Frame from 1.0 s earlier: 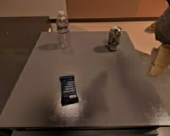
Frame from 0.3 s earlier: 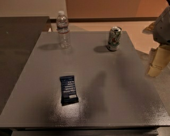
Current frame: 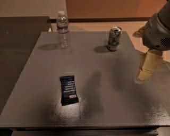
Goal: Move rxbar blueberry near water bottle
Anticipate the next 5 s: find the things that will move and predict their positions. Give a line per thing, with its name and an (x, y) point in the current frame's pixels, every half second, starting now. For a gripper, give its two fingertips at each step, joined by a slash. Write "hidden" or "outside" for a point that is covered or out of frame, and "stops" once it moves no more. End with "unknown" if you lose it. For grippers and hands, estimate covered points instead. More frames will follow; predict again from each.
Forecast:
dark blue snack bar: (69, 90) (69, 90) (69, 90) (69, 90) (69, 90) (69, 90) (69, 90) (68, 91) (67, 89) (67, 85) (68, 74)
robot gripper: (138, 82)/(133, 36) (119, 91)/(113, 44) (102, 98)/(96, 53) (88, 104)/(82, 60) (80, 108)/(74, 64) (74, 110)/(68, 68) (71, 108)/(65, 71) (68, 103)/(64, 77) (67, 100)/(64, 78) (67, 96)/(65, 75) (67, 84)/(67, 66)

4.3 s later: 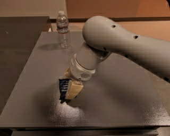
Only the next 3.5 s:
dark blue snack bar: (67, 89) (68, 78) (68, 66) (69, 58) (70, 56) (70, 54) (70, 53) (70, 52)
robot gripper: (67, 100)/(64, 78) (67, 88)/(66, 69) (67, 76)/(68, 60) (67, 67)/(70, 54) (68, 63)/(71, 52) (67, 60)/(71, 50) (67, 59)/(71, 49) (67, 58)/(71, 49)

